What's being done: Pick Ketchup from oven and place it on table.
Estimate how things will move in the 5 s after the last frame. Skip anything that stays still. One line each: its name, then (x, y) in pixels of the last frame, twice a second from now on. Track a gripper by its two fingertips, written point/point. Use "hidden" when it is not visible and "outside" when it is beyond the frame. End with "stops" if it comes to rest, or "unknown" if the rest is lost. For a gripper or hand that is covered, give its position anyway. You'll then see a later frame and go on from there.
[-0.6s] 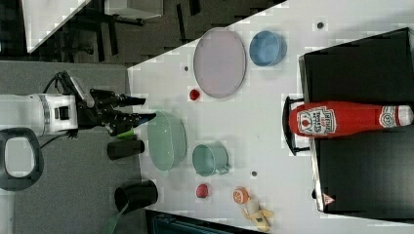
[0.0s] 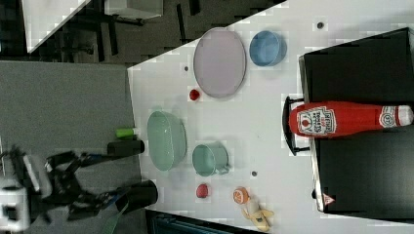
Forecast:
red ketchup bottle: (346, 118) (346, 118) (347, 119) (349, 120) (352, 121) (329, 117) (199, 91) (195, 100) (208, 111) (226, 120) (245, 129)
black robot gripper: (116, 157)/(129, 188) (191, 141)/(203, 180) (254, 127)/(265, 172) (281, 116)/(288, 160) (307, 106)/(311, 149) (303, 95)/(307, 135) (172, 83)/(190, 115) (173, 98)/(189, 121) (185, 108)/(200, 127) (198, 110)/(212, 130) (211, 113)/(224, 133)

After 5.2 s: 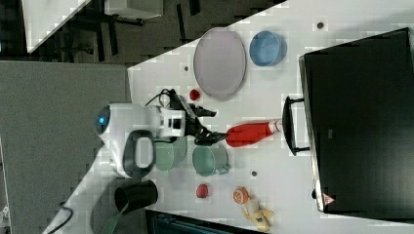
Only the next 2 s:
black robot gripper: (217, 114)/(229, 134) (190, 112)/(203, 134) (164, 109)/(176, 134) (141, 107)/(154, 134) (143, 106)/(157, 135)

